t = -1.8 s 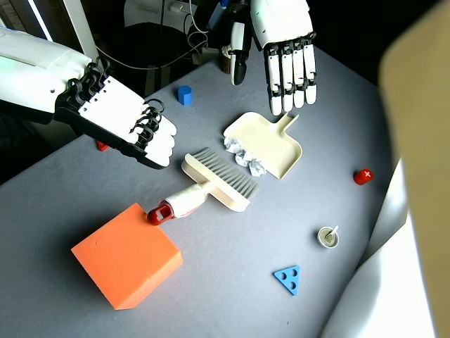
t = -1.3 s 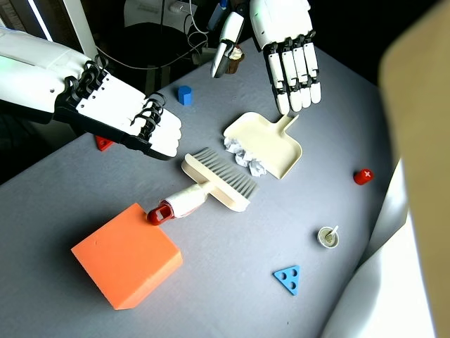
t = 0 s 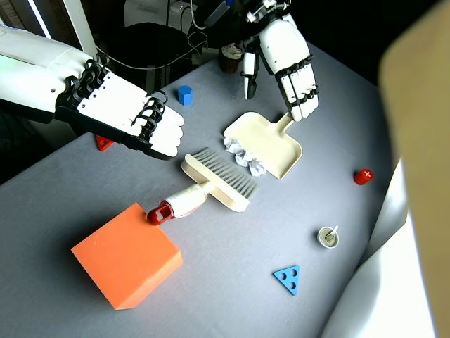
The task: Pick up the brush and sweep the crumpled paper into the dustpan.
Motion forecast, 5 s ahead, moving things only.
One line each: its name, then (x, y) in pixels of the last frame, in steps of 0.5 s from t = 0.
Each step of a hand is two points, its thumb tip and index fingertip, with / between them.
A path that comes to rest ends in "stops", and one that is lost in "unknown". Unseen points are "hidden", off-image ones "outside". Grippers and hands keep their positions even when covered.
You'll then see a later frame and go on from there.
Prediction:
cream dustpan: (265, 143) (265, 143) (265, 143) (265, 143) (261, 140) (258, 136) (265, 136) (266, 140) (265, 145) (266, 147) (263, 149)
left robot hand: (124, 137)/(172, 155) (127, 143)/(175, 161) (127, 148)/(175, 168) (121, 157)/(166, 178) (114, 164)/(154, 185) (122, 169)/(160, 186) (136, 189)/(171, 203) (143, 199)/(180, 214) (146, 192)/(185, 207) (152, 189)/(188, 204) (163, 202)/(201, 212)
right robot hand: (249, 98)/(297, 120) (255, 106)/(296, 128) (261, 110)/(298, 133) (265, 115)/(296, 135) (269, 116)/(290, 132) (277, 115)/(290, 127) (285, 113)/(298, 126) (288, 117)/(301, 130) (287, 121)/(300, 134) stops

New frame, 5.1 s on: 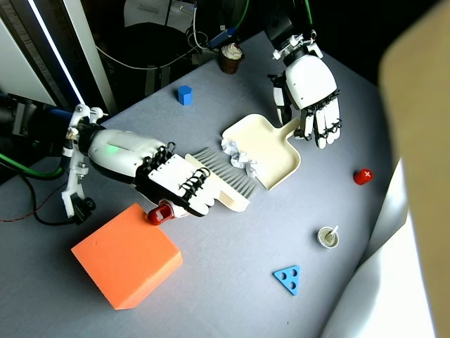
cream hand brush with red handle tip: (207, 185) (207, 185) (208, 186) (208, 186) (202, 179) (193, 182) (198, 176) (206, 167) (221, 157) (241, 144) (244, 142)
crumpled paper ball: (253, 169) (253, 169) (253, 169) (253, 169) (257, 159) (261, 159) (262, 159) (262, 159) (262, 159) hidden hidden
left robot hand: (165, 204)/(203, 213) (178, 201)/(223, 215) (186, 201)/(235, 216) (187, 203)/(231, 224) (171, 215)/(189, 223) (154, 218)/(168, 224) (167, 211)/(182, 211) (188, 202)/(202, 194) (213, 190)/(227, 177) (243, 174)/(254, 160) (248, 176)/(257, 162)

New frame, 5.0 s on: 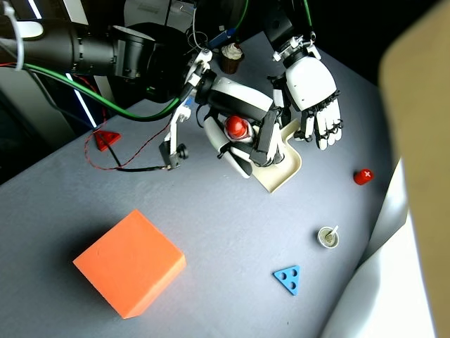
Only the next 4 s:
cream hand brush with red handle tip: (244, 142) (231, 146) (247, 134) (243, 135) (208, 133) (186, 124) (175, 126) (161, 152) (152, 173)
left robot hand: (248, 176)/(257, 162) (233, 184)/(245, 168) (252, 165)/(258, 151) (250, 170)/(257, 154) (208, 173)/(214, 153) (183, 162)/(193, 142) (167, 159)/(181, 154) (142, 159)/(180, 165) (124, 154)/(186, 165)
right robot hand: (285, 125)/(299, 139) (285, 125)/(299, 139) (285, 125)/(299, 139) (285, 125)/(299, 139) (287, 125)/(301, 138) (285, 125)/(307, 142) (282, 125)/(314, 148) (282, 118)/(320, 143) (283, 111)/(323, 137)

